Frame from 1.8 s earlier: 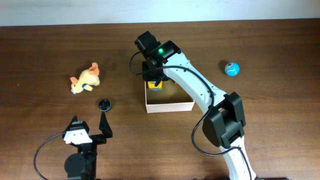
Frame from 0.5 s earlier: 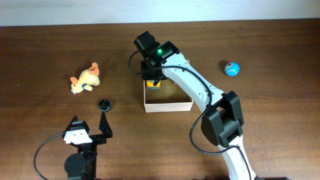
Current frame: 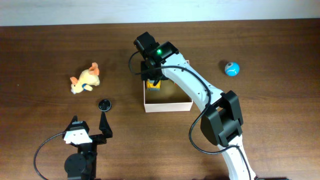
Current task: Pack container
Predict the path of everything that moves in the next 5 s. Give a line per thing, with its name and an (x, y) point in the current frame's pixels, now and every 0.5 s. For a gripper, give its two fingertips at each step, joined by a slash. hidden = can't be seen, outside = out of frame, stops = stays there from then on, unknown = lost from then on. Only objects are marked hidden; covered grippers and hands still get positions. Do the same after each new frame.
yellow and grey toy truck: (154, 78) (158, 82) (158, 82) (158, 82) (158, 82) (158, 82) (156, 83) (154, 85) stops
robot's right gripper: (144, 76)/(157, 76) (143, 76)/(158, 75) (155, 76)/(160, 76) (167, 75)/(168, 75) (168, 81)/(170, 80) (166, 80)/(168, 80) (161, 82)/(163, 82) (158, 84)/(160, 83) (158, 84)/(160, 84) (163, 86)/(167, 85) (160, 92)/(164, 91)

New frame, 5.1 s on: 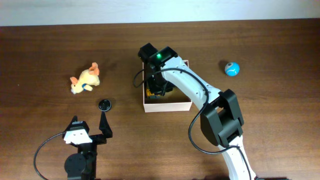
yellow and grey toy truck: (153, 86) (153, 86) (153, 83) (152, 82) (152, 80) stops
robot's right gripper: (159, 93)/(162, 92) (156, 93)/(160, 92) (152, 89)/(156, 88) (151, 88)/(155, 87) (151, 87)/(155, 86) (149, 84)/(153, 83) (152, 76)/(162, 73) (203, 51)/(225, 52) (226, 50)/(247, 54) (221, 62)/(241, 64) (223, 66)/(242, 68)

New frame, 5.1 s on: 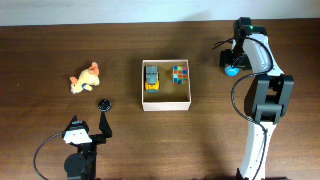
blue ball: (232, 69) (232, 69) (232, 69) (234, 66) (220, 51) (182, 64) (166, 68) (166, 69) (166, 73) stops
robot's right gripper: (223, 67)/(241, 69) (225, 67)/(238, 69) (227, 68)/(235, 69) (229, 64)/(238, 65) (212, 50)/(223, 49) (169, 65)/(179, 61) (159, 70)/(169, 65) (157, 71)/(166, 67) (160, 71)/(174, 64) (160, 71)/(178, 63) (176, 37)/(202, 30)

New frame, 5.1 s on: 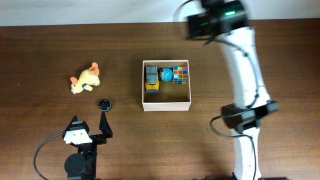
robot's left gripper: (75, 116)/(101, 112) (75, 116)/(101, 112) (75, 116)/(101, 112) (80, 113)/(106, 111) (77, 83)/(104, 78) (101, 89)/(121, 81) (92, 105)/(114, 97) (93, 107)/(116, 101) (98, 107)/(118, 103) (99, 106)/(117, 103) (101, 106)/(114, 103)
robot's right gripper: (198, 26)/(226, 23) (253, 26)/(281, 31) (264, 36)/(290, 42) stops

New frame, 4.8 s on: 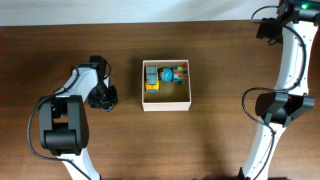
black round disc: (106, 105) (107, 104) (105, 95) (105, 82) hidden hidden (178, 87) (180, 86) (182, 88) stops
robot's left gripper: (101, 106)/(114, 103) (102, 105)/(113, 103) (102, 106)/(113, 104) (99, 80)/(111, 78) (129, 59)/(142, 61) (166, 64)/(178, 70) (172, 81)/(182, 87) (176, 80)/(186, 85) (173, 76)/(191, 85) (170, 73)/(188, 82) (130, 46)/(153, 49)

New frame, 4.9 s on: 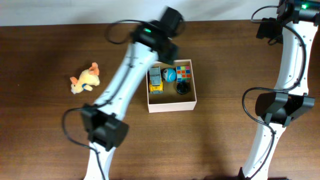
yellow plush animal: (86, 79) (86, 79) (86, 79) (86, 79) (86, 79) (86, 79) (87, 77) (87, 70) (88, 62) (112, 58) (150, 63)
robot's left gripper: (148, 49)/(169, 55) (95, 60)/(118, 55) (69, 72)/(92, 67) (77, 78)/(99, 78) (82, 78)/(90, 78) (85, 78)/(93, 78) (89, 79)/(89, 79) (89, 82)/(89, 82) (85, 68)/(85, 68) (114, 50)/(114, 50) (156, 66)/(156, 66)

